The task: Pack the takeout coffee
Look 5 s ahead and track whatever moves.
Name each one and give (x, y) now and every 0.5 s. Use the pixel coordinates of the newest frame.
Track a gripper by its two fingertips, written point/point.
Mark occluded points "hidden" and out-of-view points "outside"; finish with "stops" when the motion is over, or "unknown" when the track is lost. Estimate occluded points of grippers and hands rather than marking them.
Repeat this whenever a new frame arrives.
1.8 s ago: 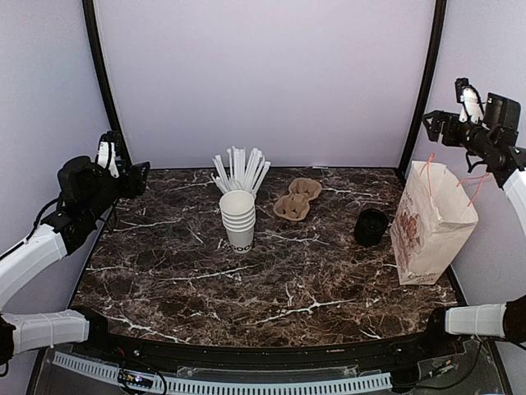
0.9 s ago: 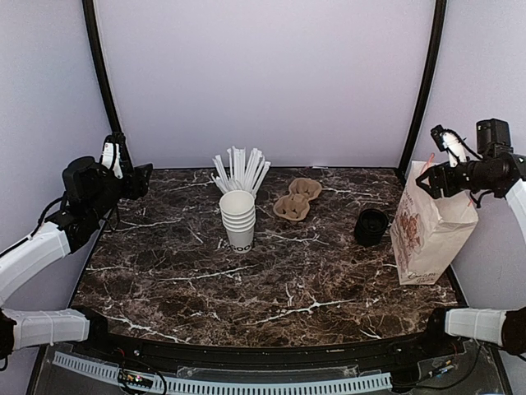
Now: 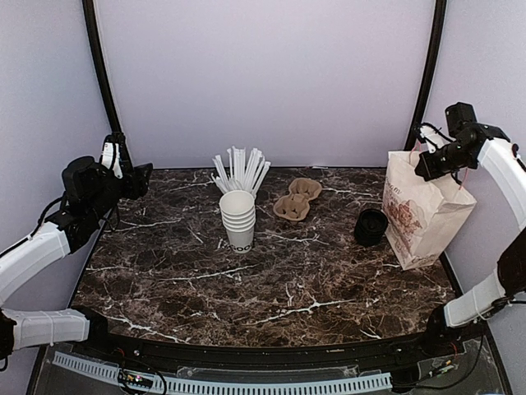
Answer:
printed paper bag: (425, 209) (407, 188) (392, 172) stops
stack of white paper cups: (238, 224) (238, 224) (238, 224) (238, 224) (238, 224) (238, 224) (239, 224) (241, 223) (240, 224) (236, 227) (203, 216)
white paper cup: (238, 215) (238, 215) (238, 215) (238, 215) (238, 215) (238, 215) (238, 215) (240, 214) (240, 215) (235, 217) (202, 207)
robot's left gripper: (128, 163)/(151, 166) (129, 161)/(150, 164) (136, 164)/(156, 167) (157, 152)/(169, 153) (195, 187)/(204, 186) (216, 197)/(222, 196) (215, 198)/(222, 199) (220, 197)/(225, 197) (227, 200)/(229, 200) (224, 202)/(225, 202) (189, 194)/(190, 194)
robot's right gripper: (416, 171)/(417, 171) (411, 142)/(412, 142) (394, 139)/(410, 132) (391, 180)/(403, 167) (378, 229)/(387, 217) (379, 227)/(390, 215) stops

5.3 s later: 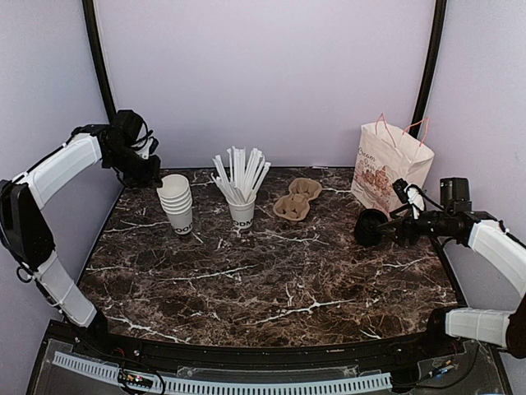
stack of white paper cups: (177, 207) (182, 197) (181, 192) (183, 195) (185, 205) stops
white paper cup: (176, 198) (180, 189) (178, 184) (180, 183) (179, 174) (178, 145) (240, 206) (269, 261) (267, 275) (265, 274) (263, 273)
robot's left gripper: (162, 186)/(162, 185) (164, 176)/(165, 176) (161, 173)/(162, 173) (161, 176)/(162, 176) (161, 170)/(162, 170) (151, 132)/(152, 132) (228, 180)/(228, 180) (269, 252)/(269, 253) (265, 261)/(265, 262) (261, 253)/(265, 259) (256, 219)/(264, 232)

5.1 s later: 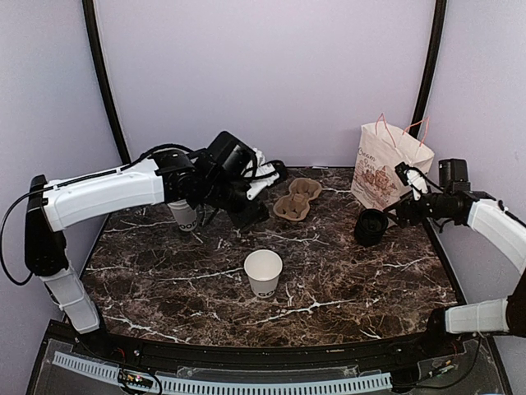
black cup lid: (372, 221) (372, 221) (372, 221) (372, 221) (372, 221) (372, 221) (374, 214) (377, 202) (357, 189) (347, 174) (348, 175)
robot's left gripper: (255, 199)/(266, 217) (227, 180)/(245, 195) (229, 180)/(248, 194) (233, 182)/(250, 196) (234, 182)/(251, 197) (236, 184)/(253, 200) (239, 186)/(256, 203) (242, 188)/(258, 205) (260, 176)/(282, 209) (300, 160)/(319, 204) (326, 156)/(346, 201)
robot's right gripper: (385, 211)/(402, 199) (385, 203)/(402, 195) (384, 215)/(400, 209) (379, 215)/(391, 210) (380, 216)/(388, 212) (381, 216)/(387, 213) (383, 216)/(384, 215) (387, 200)/(389, 199) (361, 186)/(362, 186) (343, 175)/(342, 175) (341, 177)/(341, 177)

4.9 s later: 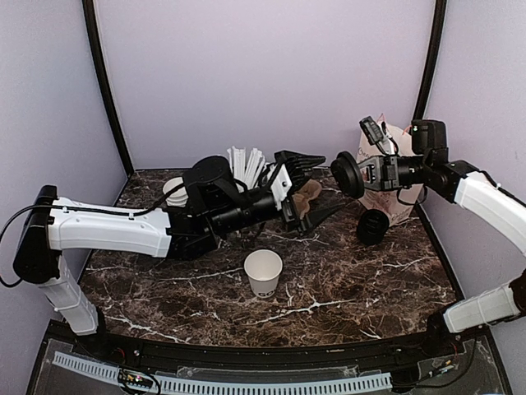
black cup lid: (348, 174) (348, 176) (348, 176) (346, 179) (306, 205) (281, 229) (265, 251) (265, 256) (266, 259) stops
robot's left gripper: (322, 158)/(342, 203) (333, 154)/(354, 197) (335, 157)/(355, 197) (335, 161)/(353, 197) (297, 184)/(310, 217) (255, 228)/(263, 259) (257, 237)/(263, 265) (257, 248)/(262, 275) (259, 249)/(265, 275) (261, 243)/(269, 277) (259, 228)/(270, 264)
robot's right gripper: (342, 177)/(341, 177) (341, 180)/(341, 180) (341, 179)/(341, 179) (346, 181)/(342, 182) (364, 209)/(367, 202) (365, 215)/(369, 207) (366, 220)/(371, 211) stops

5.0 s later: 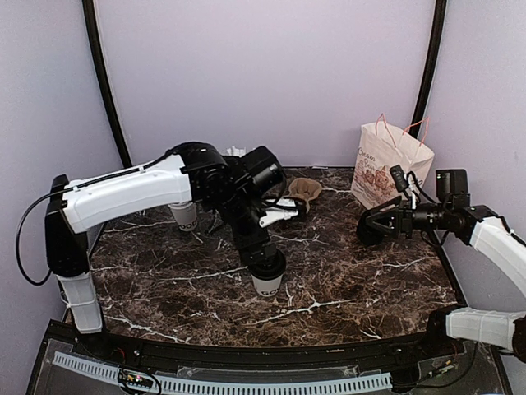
robot's left gripper: (257, 224)/(269, 260) (230, 229)/(251, 237) (244, 241)/(261, 241) (248, 254)/(265, 254) (250, 259)/(264, 258) (250, 259)/(261, 256) (252, 258)/(260, 254) (253, 261)/(263, 262) (259, 234)/(274, 238) (237, 244)/(254, 246) (238, 265)/(257, 264)
robot's right gripper: (368, 221)/(372, 212) (327, 220)/(331, 216) (295, 253)/(298, 251) (287, 257)/(289, 257) (284, 263)/(287, 263) (281, 264)/(284, 266) (281, 264)/(284, 263) (286, 263)/(288, 260) (286, 261)/(289, 257) (281, 245)/(286, 236) (272, 252)/(277, 244)

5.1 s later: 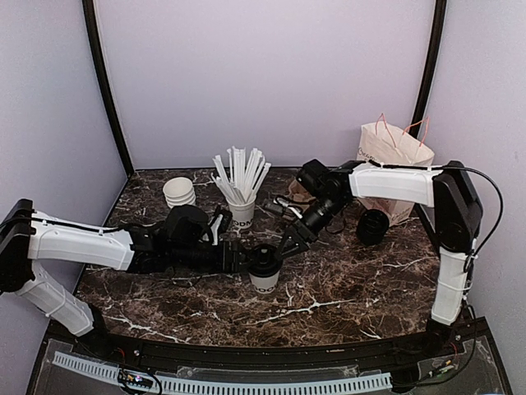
robot's left gripper: (237, 261)/(254, 258) (242, 249)/(258, 248) (231, 244)/(248, 241) (251, 245)/(268, 242) (268, 248)/(278, 246) (270, 247)/(279, 246) (266, 249)/(274, 248) (262, 247)/(274, 247) (253, 228)/(267, 229) (257, 245)/(269, 246) (257, 248)/(267, 248)
robot's right gripper: (277, 258)/(281, 251) (290, 265)/(291, 257) (286, 236)/(291, 232) (280, 239)/(284, 237) (287, 245)/(291, 244) (287, 246)/(291, 246) (283, 248)/(287, 248) (289, 243)/(295, 238) (294, 249)/(299, 235) (283, 266)/(283, 250) (275, 277)/(273, 268)

